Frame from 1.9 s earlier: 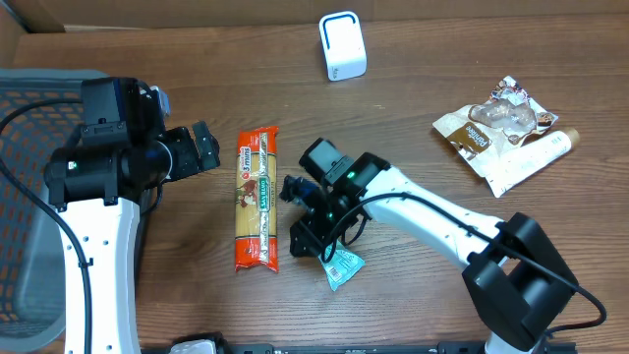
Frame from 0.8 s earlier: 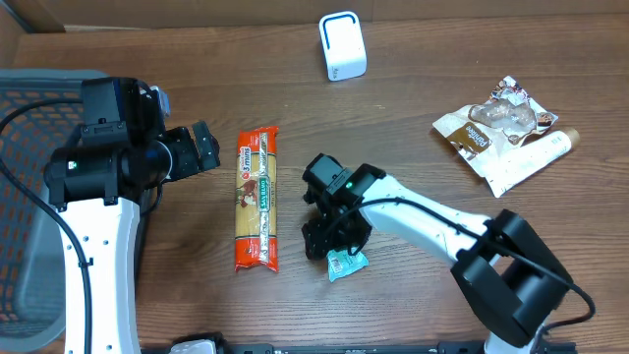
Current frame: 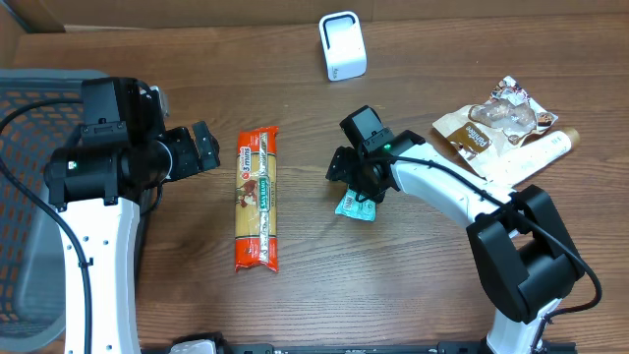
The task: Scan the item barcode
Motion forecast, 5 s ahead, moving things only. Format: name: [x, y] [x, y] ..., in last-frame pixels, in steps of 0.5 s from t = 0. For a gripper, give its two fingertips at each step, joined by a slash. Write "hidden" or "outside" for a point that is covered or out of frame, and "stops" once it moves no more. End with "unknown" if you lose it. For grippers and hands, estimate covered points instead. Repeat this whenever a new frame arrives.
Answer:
teal wipes packet: [361, 191] [371, 190] [371, 190] [372, 190] [368, 186] [347, 141] [353, 87] [376, 38] [370, 21] hidden [345, 14]
robot's right gripper: [329, 178]/[360, 192] [345, 161]/[380, 137] [365, 171]/[387, 148] [364, 188]/[381, 168] [372, 182]/[373, 182] [345, 133]/[346, 133] [391, 57]/[392, 57] [405, 27]/[406, 27] outside outside [338, 6]/[338, 6]

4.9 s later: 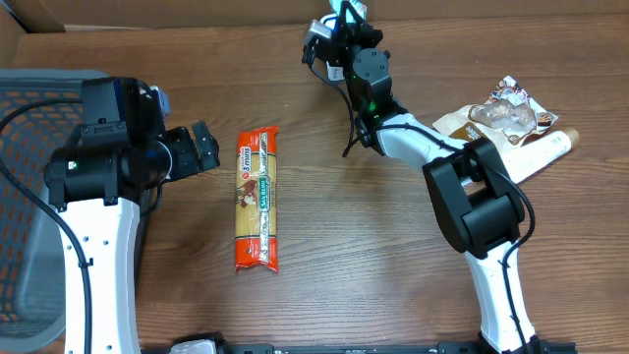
teal wipes packet: [347, 14] [341, 14] [348, 18] hidden hidden [508, 87] [502, 142] [496, 197] [493, 212] [492, 216] [490, 219]
robot's right gripper: [343, 6]/[343, 6] [338, 8]/[339, 8] [345, 11]/[345, 11] [345, 5]/[345, 5] outside [551, 96]/[551, 96] [531, 148]/[544, 157] [517, 133]/[553, 162] [389, 125]/[423, 130] [283, 178]/[314, 176] [245, 205]/[275, 202]

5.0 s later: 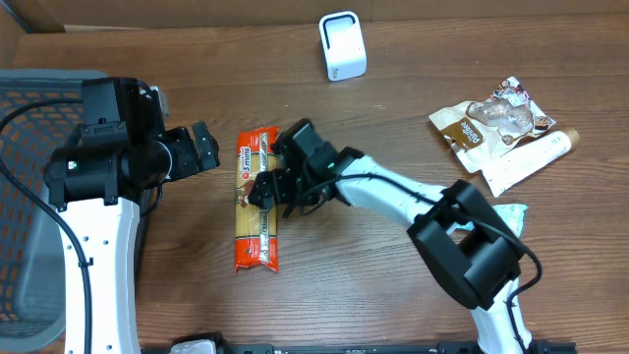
orange spaghetti packet: [257, 199] [251, 200] [257, 198] [294, 196] [331, 194] [361, 193] [361, 193] [361, 193] [358, 191] [354, 188] [350, 186]
robot's right gripper: [245, 205]/[275, 202] [248, 212]/[259, 212] [261, 208]/[262, 208] [336, 179]/[337, 179] [375, 199]/[376, 199] [313, 244]/[340, 220] [332, 190]/[372, 172] [359, 220]/[392, 213] [359, 231]/[367, 229] [357, 197]/[361, 195] [338, 207]/[375, 199]

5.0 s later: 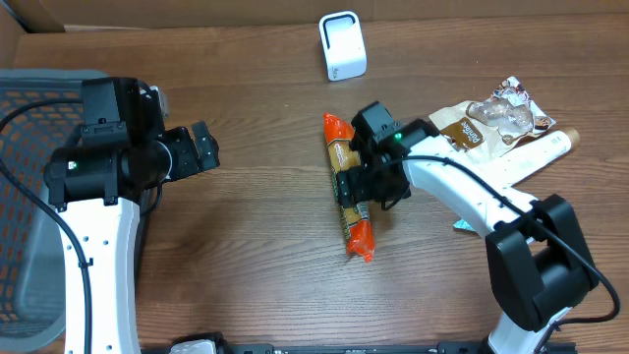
orange spaghetti packet: [350, 186] [352, 182] [353, 177] [346, 183] [340, 188] [340, 188] [338, 188] [329, 188] [325, 186] [360, 188] [352, 199]
robot's right gripper: [338, 207]/[375, 199] [342, 218]/[347, 217] [359, 200]/[364, 200] [345, 212]/[359, 204] [309, 212]/[344, 196] [343, 191]/[377, 189] [330, 203]/[354, 207] [333, 207]/[342, 210] [325, 210]/[326, 210] [362, 210]/[362, 209] [345, 216]/[373, 202]

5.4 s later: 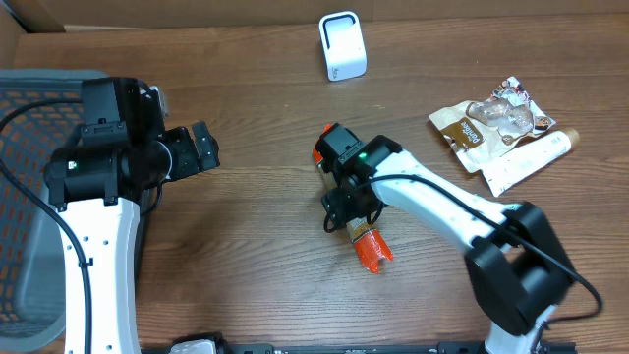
orange spaghetti packet: [351, 199] [347, 203] [347, 170] [353, 91] hidden [334, 7] [331, 8] [349, 8] [367, 8] [385, 8] [518, 74]
robot's right gripper: [334, 226]/[362, 211] [344, 224]/[349, 222] [343, 184]/[346, 184] [350, 123]/[353, 123] [341, 28]/[344, 26] [342, 13]/[343, 10] [343, 15]/[344, 12] [330, 20]/[331, 17] [328, 30]/[330, 27] [398, 19]/[401, 18] [512, 96]/[515, 98]

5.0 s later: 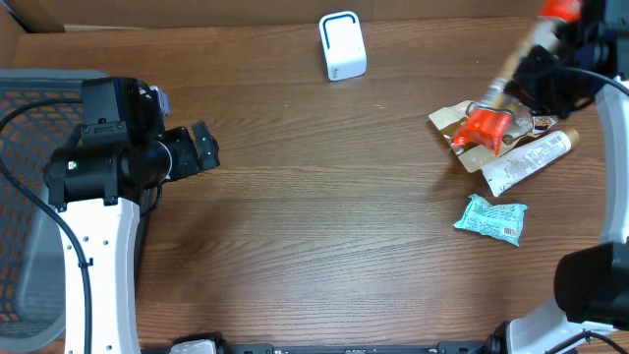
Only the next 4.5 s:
orange spaghetti packet: [518, 74] [517, 136] [512, 140] stops
beige and brown snack pouch: [490, 123] [490, 123] [484, 106] stops
robot's right gripper: [512, 96]/[515, 98] [506, 135]/[517, 146] [513, 125]/[532, 140] [503, 190]/[549, 211] [520, 183]/[574, 199] [499, 192]/[557, 190] [477, 199]/[528, 199] stops

